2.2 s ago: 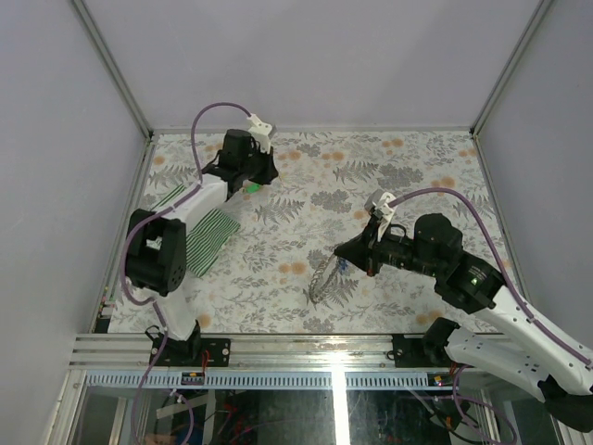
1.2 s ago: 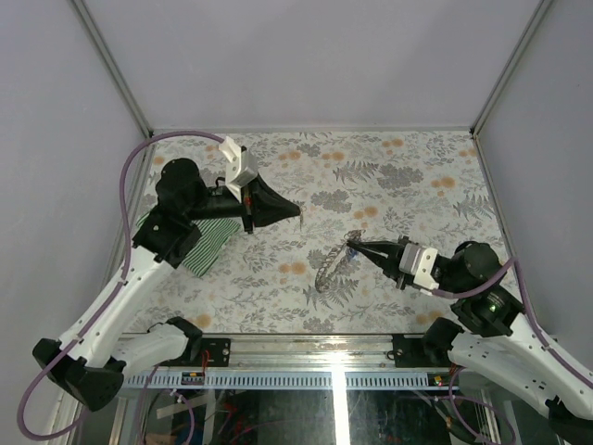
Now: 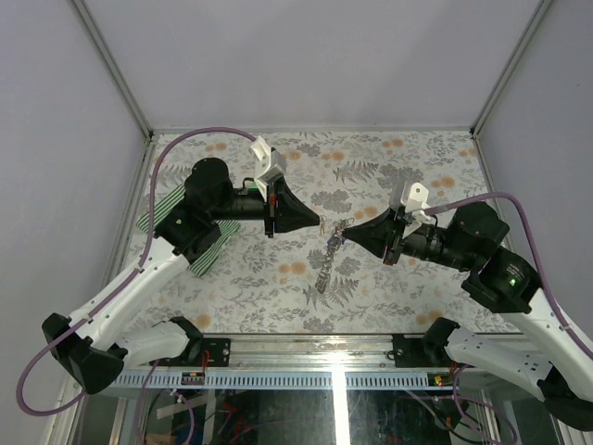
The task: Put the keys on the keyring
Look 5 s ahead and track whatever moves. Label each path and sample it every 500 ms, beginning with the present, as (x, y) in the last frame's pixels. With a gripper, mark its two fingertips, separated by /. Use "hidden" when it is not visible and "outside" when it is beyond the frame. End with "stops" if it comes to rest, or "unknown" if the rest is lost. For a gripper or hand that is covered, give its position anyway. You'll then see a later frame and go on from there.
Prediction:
large metal keyring with clips: (333, 255) (327, 264) (316, 261) (305, 258) (293, 257) (291, 258) (292, 259) (291, 257) (292, 259) (297, 259) (301, 258)
key with yellow tag: (322, 226) (319, 231) (308, 233) (298, 235) (292, 236) stops
key with blue tag: (340, 241) (349, 255) (334, 251) (318, 247) (306, 246) (307, 247) (308, 248) (300, 244) (303, 246) (309, 248) (308, 245)
robot's left gripper: (320, 220)/(320, 220) (317, 221)/(317, 221) (301, 221)/(301, 221) (291, 221)/(291, 221) (288, 227)/(288, 227) (288, 230)/(288, 230) (289, 230)/(289, 230) (289, 230)/(289, 230) (289, 230)/(289, 230) (290, 235)/(290, 235) (290, 235)/(290, 235)
robot's right gripper: (343, 231)/(343, 231) (338, 234)/(338, 234) (314, 236)/(314, 236) (302, 228)/(302, 228) (299, 227)/(299, 227) (297, 227)/(297, 227) (297, 228)/(297, 228) (297, 229)/(297, 229) (298, 228)/(298, 228) (300, 228)/(300, 228) (302, 226)/(302, 226)

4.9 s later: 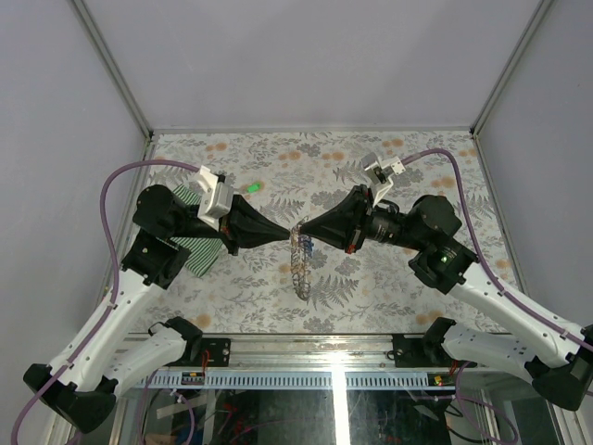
large metal keyring with clips: (300, 258) (303, 257) (302, 258) (300, 258) (305, 254) (303, 254) (306, 265) (310, 265) stops
key with yellow tag: (295, 240) (296, 240) (298, 241) (299, 241) (297, 245) (286, 261) (303, 227) stops
key with blue tag: (309, 246) (306, 242) (309, 244) (308, 246) (313, 240) (313, 240) (322, 254) (319, 251) (317, 250) (319, 257) (317, 256)
robot's left gripper: (290, 236)/(290, 236) (291, 235)/(291, 235) (294, 236)/(294, 236) (296, 236)/(296, 236) (298, 235)/(297, 236) (294, 227)/(294, 235) (297, 219)/(296, 231) (310, 228)/(308, 242) (314, 240)/(314, 240) stops
robot's right gripper: (301, 226)/(301, 226) (303, 225)/(303, 225) (303, 223)/(303, 223) (304, 221)/(304, 221) (307, 218)/(307, 218) (308, 221)/(308, 221) (314, 232)/(314, 232) (313, 235)/(313, 235) (315, 235)/(315, 235) (327, 241)/(328, 226) (317, 249)/(318, 238)

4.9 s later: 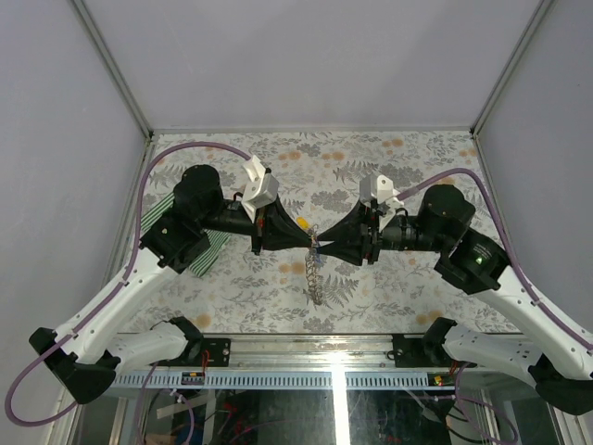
large metal keyring with clips: (314, 265) (309, 266) (310, 265) (313, 267) (311, 266) (315, 267) (333, 268) stops
key with blue tag: (318, 256) (311, 255) (305, 254) (315, 256) (315, 257) (319, 257) (346, 258) (357, 261) (353, 260) stops
robot's left gripper: (313, 243)/(313, 243) (312, 245)/(312, 245) (312, 244)/(312, 244) (312, 244)/(312, 244) (312, 244)/(312, 244) (313, 237)/(312, 244) (302, 215)/(310, 223) (298, 228)/(309, 231) (297, 219)/(307, 221) stops
robot's right gripper: (317, 248)/(318, 237) (314, 248)/(315, 239) (315, 246)/(317, 236) (315, 245)/(317, 234) (312, 244)/(312, 242) (314, 243)/(314, 243) (339, 245)/(339, 245) (347, 246)/(347, 246) stops

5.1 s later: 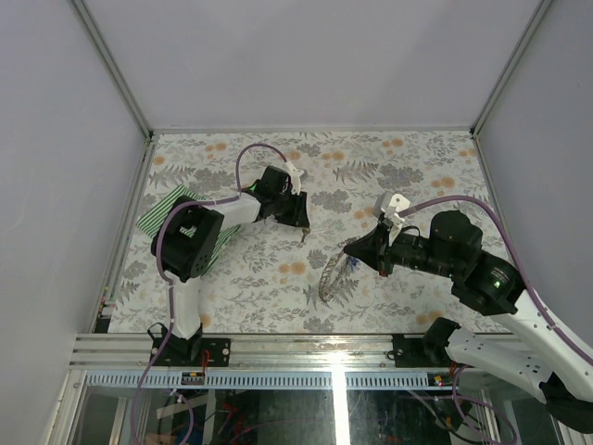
large metal keyring with clips: (337, 269) (335, 271) (335, 270) (330, 271) (313, 271) (310, 270) (310, 272) (310, 274) (310, 275) (315, 274) (317, 269)
key with yellow tag: (305, 230) (310, 226) (301, 231) (299, 223) (292, 227) (294, 238) (297, 247) (298, 251) (299, 255) (304, 259) (308, 255)
key with blue tag: (353, 261) (350, 262) (347, 261) (343, 262) (325, 260) (305, 259) (303, 259) (306, 261) (303, 264) (313, 262) (317, 258)
robot's left gripper: (300, 222)/(307, 223) (305, 223)/(305, 223) (303, 221)/(303, 221) (299, 210)/(299, 210) (293, 212)/(293, 212) (294, 224)/(294, 224) (298, 233)/(298, 233) (301, 236)/(301, 236) (303, 243)/(303, 243) (304, 249)/(304, 249) (308, 245)/(308, 245)
robot's right gripper: (345, 248)/(345, 248) (344, 248)/(344, 248) (344, 249)/(344, 249) (341, 250)/(341, 250) (322, 248)/(322, 248) (313, 244)/(313, 244) (309, 244)/(309, 244) (308, 244)/(308, 244) (310, 246)/(310, 246) (314, 246)/(314, 246) (316, 241)/(316, 241)

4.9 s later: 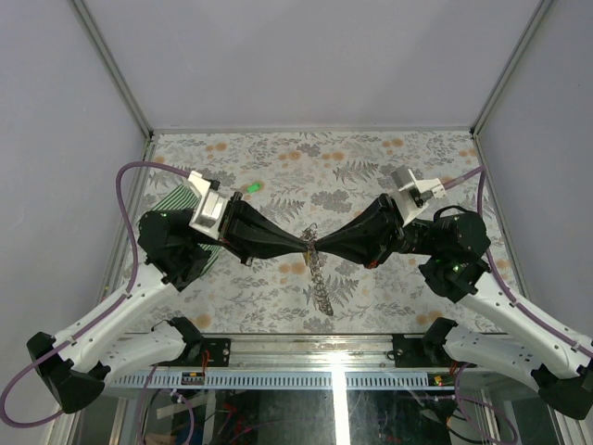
large metal keyring with clips: (317, 270) (318, 265) (320, 264) (317, 262) (320, 261) (321, 264) (323, 257) (316, 256) (310, 260) (305, 267) (302, 272)
key with yellow tag: (308, 256) (311, 250) (313, 245) (313, 245) (317, 247) (318, 248) (322, 244) (317, 243) (311, 247) (305, 253) (301, 257)
key with blue tag: (317, 259) (320, 254) (322, 250) (321, 248) (324, 248) (326, 249) (331, 241) (324, 242) (316, 248) (310, 254) (306, 260)
robot's left gripper: (308, 246)/(308, 246) (309, 240)/(308, 245) (308, 224)/(306, 238) (318, 224)/(316, 238) (320, 226)/(319, 234) (321, 230)/(321, 230) (324, 228)/(324, 228) (319, 229)/(319, 229) (304, 237)/(304, 237) (301, 244)/(301, 244) (303, 248)/(303, 249)
robot's right gripper: (317, 242)/(317, 242) (319, 235)/(319, 235) (321, 237)/(321, 237) (320, 234)/(320, 234) (324, 233)/(324, 233) (323, 230)/(323, 230) (327, 237)/(329, 226) (336, 237)/(339, 225) (319, 246)/(321, 236) (305, 248)/(307, 238) (304, 252)/(304, 247)

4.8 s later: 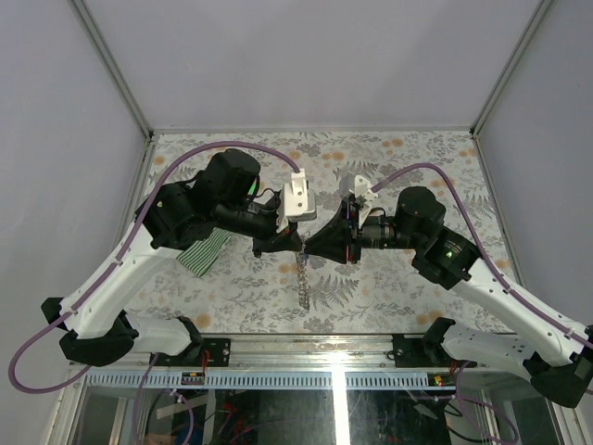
large metal keyring with clips: (302, 271) (301, 274) (304, 275) (312, 285) (316, 288) (319, 288) (320, 283) (319, 274) (316, 266) (316, 263) (321, 269)
key with yellow tag: (301, 257) (300, 258) (301, 255) (306, 261) (310, 266) (310, 269) (313, 265) (317, 256) (316, 248) stops
key with blue tag: (305, 259) (307, 261) (309, 262) (318, 270) (320, 273) (320, 273) (322, 268) (324, 260) (325, 252) (326, 248) (323, 252)
robot's left gripper: (302, 247)/(302, 247) (303, 250)/(303, 250) (298, 246)/(298, 252) (302, 245)/(302, 260) (312, 253)/(309, 268) (315, 258)/(314, 263) (313, 259)/(313, 259) (311, 252)/(311, 252) (316, 243)/(316, 243) (303, 223)/(305, 233) (317, 230)/(317, 244)
robot's right gripper: (305, 249)/(305, 244) (303, 252)/(303, 249) (306, 251)/(306, 251) (315, 256)/(315, 256) (318, 263)/(318, 263) (318, 264)/(318, 264) (322, 260)/(322, 260) (322, 245)/(322, 245) (320, 230)/(320, 230) (321, 235)/(321, 235) (321, 237)/(321, 237)

